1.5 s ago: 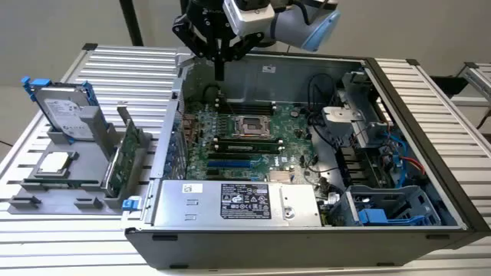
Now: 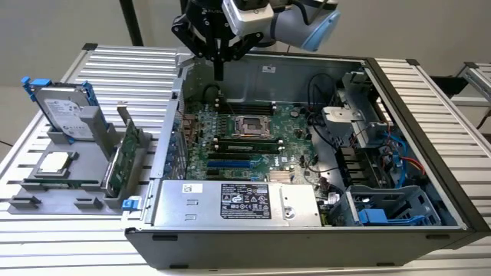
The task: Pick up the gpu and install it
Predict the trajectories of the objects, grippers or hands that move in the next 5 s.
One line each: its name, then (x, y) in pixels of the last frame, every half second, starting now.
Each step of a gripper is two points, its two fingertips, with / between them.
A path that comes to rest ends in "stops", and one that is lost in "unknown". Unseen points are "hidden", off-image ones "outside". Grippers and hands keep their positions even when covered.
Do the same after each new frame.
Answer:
robot gripper: (216, 80)/(221, 80) (214, 80)/(219, 80) (212, 80)/(217, 80) (211, 80)/(215, 80) (209, 80)/(213, 80) (207, 80)/(211, 80) (204, 79)/(209, 79) (202, 79)/(207, 79) (199, 79)/(204, 79) (196, 79)/(201, 79) (193, 79)/(198, 79)

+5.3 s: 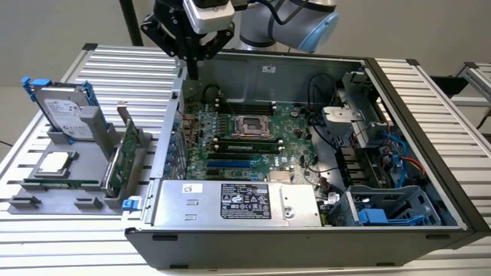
robot gripper: (191, 79)/(196, 79) (187, 79)/(192, 79) (183, 79)/(188, 79) (180, 78)/(184, 78) (177, 78)/(181, 78) (174, 78)/(178, 78) (170, 78)/(175, 78) (168, 78)/(172, 78) (164, 78)/(169, 78) (160, 78)/(165, 78) (156, 77)/(161, 77)

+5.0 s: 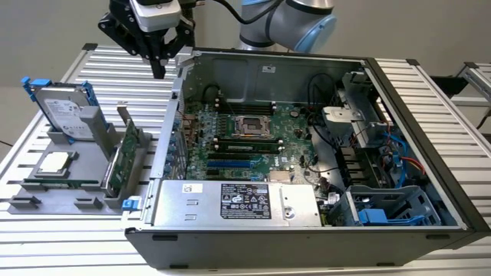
robot gripper: (156, 77)/(161, 77) (153, 77)/(157, 77) (149, 77)/(153, 77) (145, 77)/(150, 77) (141, 77)/(146, 77) (138, 77)/(142, 77) (134, 77)/(139, 77) (130, 77)/(135, 77) (127, 77)/(132, 77) (124, 77)/(128, 77) (120, 77)/(125, 77)

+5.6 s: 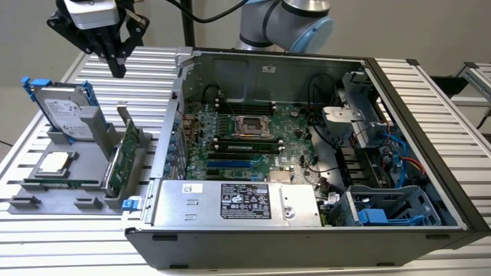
robot gripper: (117, 77)/(121, 77) (113, 77)/(118, 77) (110, 77)/(114, 77) (106, 77)/(110, 77) (102, 76)/(107, 76) (99, 76)/(103, 76) stops

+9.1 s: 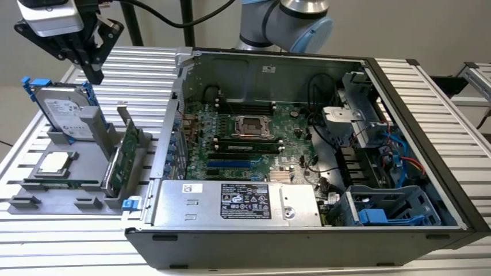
robot gripper: (94, 84)/(98, 84) (93, 84)/(98, 84) (93, 85)/(98, 85) (93, 85)/(98, 85) (93, 86)/(97, 86) (92, 87)/(97, 87) (91, 89)/(96, 89) (89, 92)/(95, 92) (88, 94)/(93, 94) (87, 97)/(92, 97) (86, 99)/(91, 99)

